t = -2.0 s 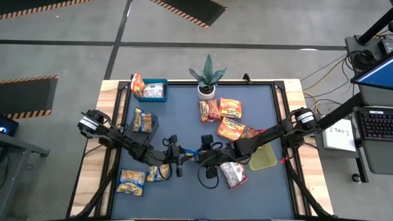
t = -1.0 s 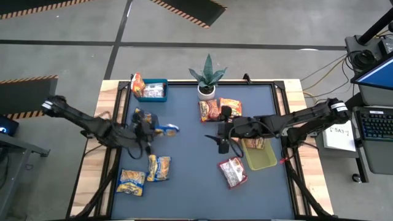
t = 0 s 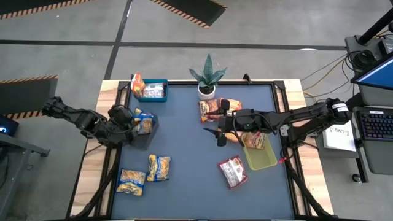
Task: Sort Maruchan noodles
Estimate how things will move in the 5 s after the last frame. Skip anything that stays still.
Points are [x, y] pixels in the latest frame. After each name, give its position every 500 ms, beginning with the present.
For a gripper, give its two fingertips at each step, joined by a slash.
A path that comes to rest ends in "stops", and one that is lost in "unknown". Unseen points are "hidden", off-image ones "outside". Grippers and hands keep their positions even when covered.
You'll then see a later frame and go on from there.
blue Maruchan noodle packet: [138, 122] [141, 125] [142, 126] [142, 127] [141, 130] [138, 135] stops
robot's left gripper: [140, 119]/[141, 121] [142, 123]/[143, 124] [141, 123]/[144, 126] [140, 120]/[146, 125] [145, 118]/[150, 125] [144, 126]/[147, 132] [145, 121]/[146, 128] [146, 123]/[147, 128] [146, 126]/[147, 131] [147, 129]/[147, 130] [143, 132]/[143, 132]

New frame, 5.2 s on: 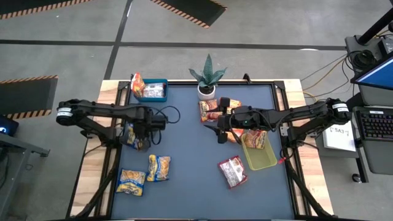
dark red Maruchan noodle packet: [209, 110] [209, 110] [209, 110] [209, 110] [209, 110] [209, 110] [209, 110] [209, 110] [209, 111] [208, 115] [203, 129]
robot's left gripper: [141, 135]/[141, 135] [136, 144]/[136, 144] [135, 147]/[135, 147] [133, 148]/[133, 148] [133, 147]/[135, 150] [135, 154]/[138, 160] [164, 155]/[165, 162] [170, 146]/[171, 153] [170, 138]/[170, 143] [171, 139]/[172, 144] [178, 143]/[179, 148]
robot's right gripper: [204, 124]/[205, 112] [204, 125]/[205, 113] [205, 125]/[206, 113] [205, 125]/[206, 113] [205, 125]/[206, 113] [205, 125]/[206, 113] [204, 125]/[206, 113] [208, 125]/[213, 117] [213, 121]/[218, 115] [211, 122]/[213, 120] [202, 152]/[202, 152]

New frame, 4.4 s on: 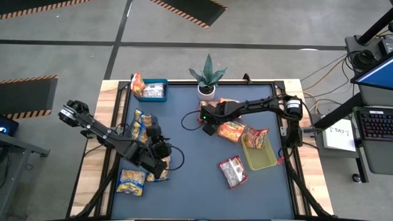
dark red Maruchan noodle packet: [209, 112] [204, 126] [200, 141] [196, 153] [195, 153] [194, 154] [195, 154] [196, 155] [203, 156] [234, 150] [249, 148]
robot's left gripper: [170, 139]/[171, 144] [176, 141]/[177, 147] [187, 153]/[188, 158] [189, 157]/[189, 163] [186, 155]/[187, 160] [186, 155]/[187, 160] [188, 157]/[189, 162] [187, 157]/[188, 162] [183, 155]/[184, 160] [186, 152]/[187, 158] [186, 152]/[187, 157]
robot's right gripper: [212, 122]/[215, 118] [204, 144]/[204, 144] [201, 163]/[201, 158] [206, 160]/[209, 151] [201, 145]/[206, 136] [197, 150]/[201, 144] [194, 153]/[197, 147] [195, 151]/[196, 149] [200, 152]/[200, 149] [235, 150]/[234, 146] [256, 147]/[255, 143]

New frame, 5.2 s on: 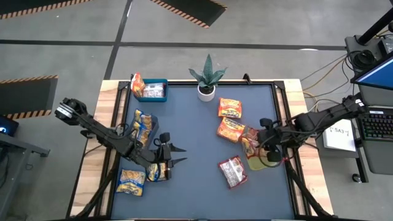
robot's right gripper: [256, 147]/[255, 144] [260, 144]/[259, 141] [262, 142]/[261, 139] [262, 142]/[262, 139] [261, 141]/[261, 136] [257, 142]/[258, 135] [258, 143]/[258, 141] [259, 145]/[259, 140] [258, 145]/[258, 141] [257, 145]/[257, 145] [255, 141]/[255, 141]

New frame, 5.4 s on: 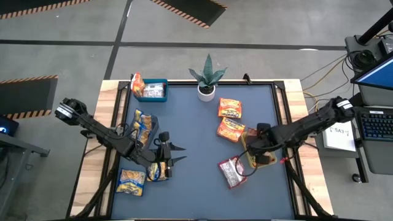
robot's left gripper: [186, 150]/[186, 156] [186, 151]/[186, 157] [170, 170]/[171, 174] [166, 165]/[171, 171] [166, 160]/[171, 166] [168, 162]/[171, 166] [175, 166]/[175, 166] [175, 163]/[176, 166] [171, 160]/[172, 165] [164, 175]/[165, 176] [161, 177]/[161, 177]
robot's right gripper: [257, 146]/[257, 146] [254, 145]/[254, 145] [231, 138]/[231, 138] [222, 130]/[222, 130] [223, 130]/[223, 130] [223, 130]/[223, 130] [223, 130]/[223, 130] [223, 130]/[223, 130] [220, 133]/[220, 133] [210, 135]/[210, 135] [189, 149]/[189, 149]

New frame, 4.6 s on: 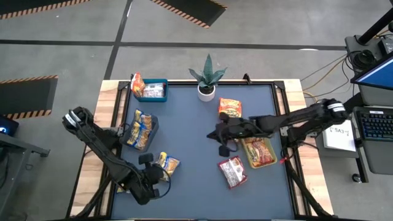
blue Maruchan noodle packet: [166, 166] [166, 166] [165, 167] [164, 168] [164, 169] [164, 171] [166, 170] [168, 165] [171, 160] stops
robot's left gripper: [163, 175]/[163, 175] [160, 177]/[160, 177] [158, 178]/[158, 178] [159, 178]/[159, 178] [159, 177]/[159, 177] [159, 179]/[159, 180] [158, 173]/[158, 177] [157, 143]/[159, 147] [153, 135]/[155, 140] [163, 154]/[164, 158] [170, 168]/[171, 171]
robot's right gripper: [207, 136]/[207, 136] [186, 151]/[186, 151] [177, 158]/[177, 153] [170, 163]/[172, 155] [166, 172]/[165, 165] [166, 170]/[166, 166] [167, 169]/[166, 166] [168, 159]/[167, 156] [174, 154]/[174, 154] [190, 151]/[190, 151] [184, 152]/[185, 150]

